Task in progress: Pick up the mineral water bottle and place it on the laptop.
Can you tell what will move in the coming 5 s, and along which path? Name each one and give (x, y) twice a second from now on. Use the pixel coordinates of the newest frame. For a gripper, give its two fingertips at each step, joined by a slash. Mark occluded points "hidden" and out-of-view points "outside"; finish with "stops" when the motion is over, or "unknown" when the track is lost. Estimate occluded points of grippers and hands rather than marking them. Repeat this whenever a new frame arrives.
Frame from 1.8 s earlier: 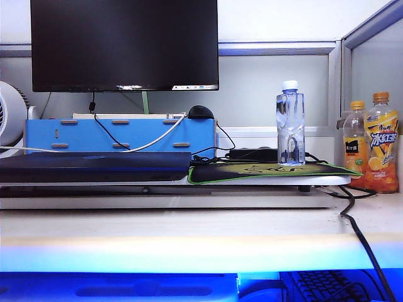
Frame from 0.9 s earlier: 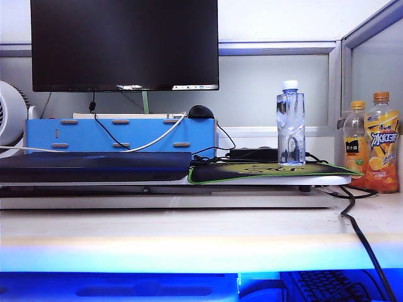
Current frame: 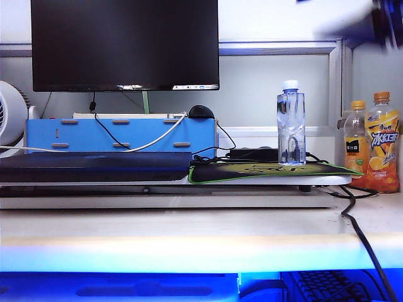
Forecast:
clear water bottle with white cap: (291, 125) (291, 125) (292, 125) (292, 125) (292, 125) (290, 124) (271, 107) (208, 57) (142, 74) (124, 100) (125, 107)
robot's right gripper: outside/(315, 28) (304, 79)/(345, 78) (278, 102)/(313, 98) (273, 100)/(306, 95) (271, 121)/(304, 116) (279, 116)/(297, 113) (270, 109)/(284, 108) (201, 41)/(212, 45) (123, 43)/(138, 49) (111, 84)/(126, 87) (106, 95)/(129, 98)

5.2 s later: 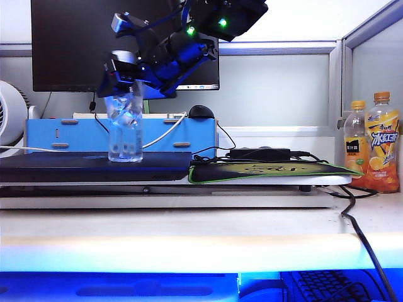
robot's right gripper: (98, 94)/(134, 98) (97, 28)/(132, 37) outside outside outside outside outside outside outside outside outside

